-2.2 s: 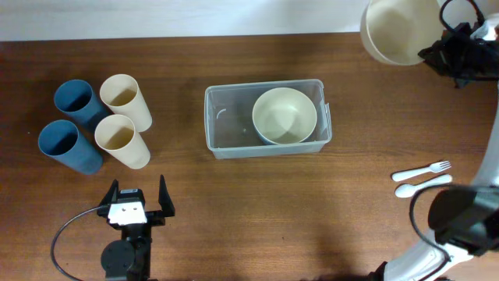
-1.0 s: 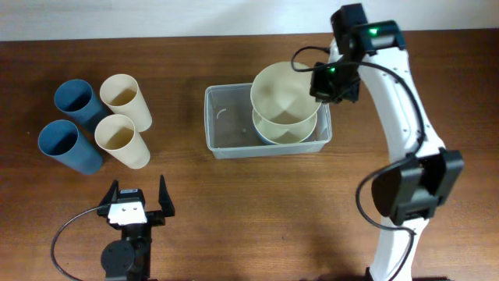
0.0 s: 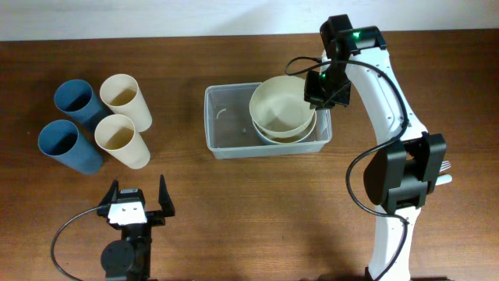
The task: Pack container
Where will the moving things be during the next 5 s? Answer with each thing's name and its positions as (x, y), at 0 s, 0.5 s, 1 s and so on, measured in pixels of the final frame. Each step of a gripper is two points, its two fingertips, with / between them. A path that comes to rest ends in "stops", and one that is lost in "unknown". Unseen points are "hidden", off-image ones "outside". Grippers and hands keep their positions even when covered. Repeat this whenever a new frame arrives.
robot's left gripper: (118, 181)/(160, 176) (118, 181)/(160, 176) (118, 181)/(160, 176) (118, 181)/(160, 176) (118, 181)/(160, 176) (130, 175)/(172, 176) (120, 155)/(167, 160) (125, 128)/(170, 132) (117, 116)/(161, 116) (124, 126)/(165, 124) (124, 140)/(163, 136)
robot's right gripper: (311, 107)/(312, 107) (307, 106)/(316, 108) (304, 103)/(321, 108) (383, 77)/(420, 95) (436, 96)/(469, 122) (434, 99)/(467, 125) stops

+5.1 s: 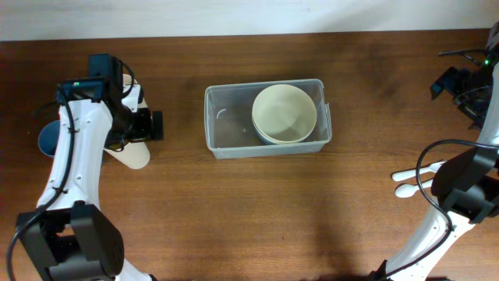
cream cup: (122, 141) (122, 141) (124, 144) (142, 125) (159, 106) (182, 90) (218, 84) (216, 93) (216, 99) (222, 99) (238, 102)
robot's left gripper: (122, 141)/(160, 136) (124, 144)/(155, 139) (136, 144)/(143, 143) (140, 149)/(140, 149) (139, 139)/(139, 139) (200, 81)/(200, 81) (232, 83)/(232, 83) (230, 90)/(230, 90) (231, 97)/(231, 97) (233, 95)/(234, 95) (231, 97)/(237, 98)

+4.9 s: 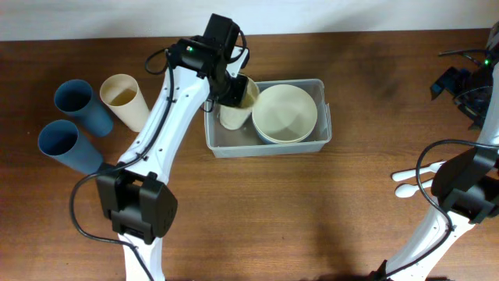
cream cup: (126, 102) (126, 102) (126, 102) (126, 102) (126, 102) (126, 102) (126, 102) (127, 102) (133, 103) (139, 98) (149, 77)
robot's left gripper: (231, 96)/(237, 98) (232, 90)/(237, 91) (163, 70)/(188, 71) (105, 88)/(145, 69) (103, 112)/(132, 84) (105, 119)/(130, 89) (109, 125)/(131, 95) (110, 129)/(132, 98) (120, 115)/(122, 112) (124, 113)/(124, 113) (120, 89)/(120, 89)

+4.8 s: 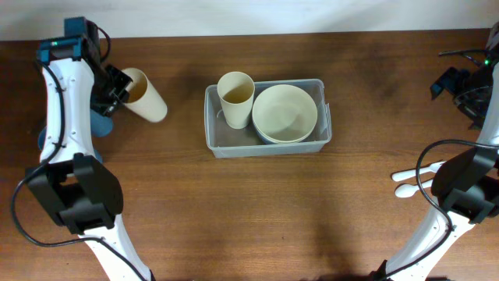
cream cup: (141, 94) (157, 56) (181, 55) (208, 66) (227, 79) (232, 91) (234, 94) stops
robot's left gripper: (125, 104)/(125, 104) (127, 62)/(127, 62) (181, 66)/(181, 66) (195, 70)/(195, 70) (203, 73)/(203, 73) (201, 72)/(205, 72) (170, 72)/(184, 70) (64, 111)/(81, 97) (46, 161)/(60, 146) (49, 159)/(61, 143) (58, 165)/(69, 149)

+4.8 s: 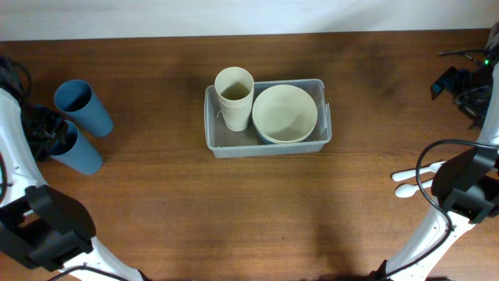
cream cup: (235, 102) (235, 102) (235, 102) (235, 102) (235, 102) (235, 102) (248, 91) (249, 94) (248, 95) (244, 97) (239, 97)
cream cup: (235, 94) (235, 94) (235, 94) (235, 94) (235, 94) (235, 94) (252, 82) (253, 84) (251, 85) (247, 87) (240, 88)
blue cup: (69, 147) (69, 147) (77, 145) (79, 140) (78, 133) (154, 98) (221, 108) (218, 116) (213, 119) (213, 121) (218, 121)
robot's left gripper: (54, 161)/(65, 144) (58, 165)/(69, 149) (64, 166)/(72, 155) (69, 164)/(69, 164) (60, 165)/(60, 165) (133, 111)/(133, 111) (197, 115)/(197, 115) (195, 121)/(195, 121) (189, 126)/(189, 126) (189, 126)/(189, 126) (186, 123)/(201, 120)

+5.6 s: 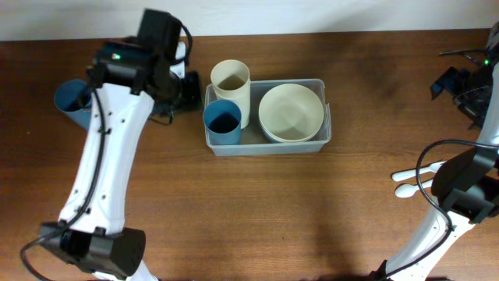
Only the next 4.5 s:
blue cup: (83, 107) (83, 107) (83, 107) (83, 107) (83, 107) (86, 110) (84, 117) (81, 105) (87, 68) (182, 75)
robot's left gripper: (184, 105)/(201, 102) (100, 104)/(139, 88) (22, 136)/(59, 101) (40, 133)/(68, 100) (53, 143)/(79, 112) (58, 148)/(84, 118) (72, 132)/(73, 131) (68, 133)/(68, 133) (70, 84)/(70, 84) (156, 82)/(156, 82)

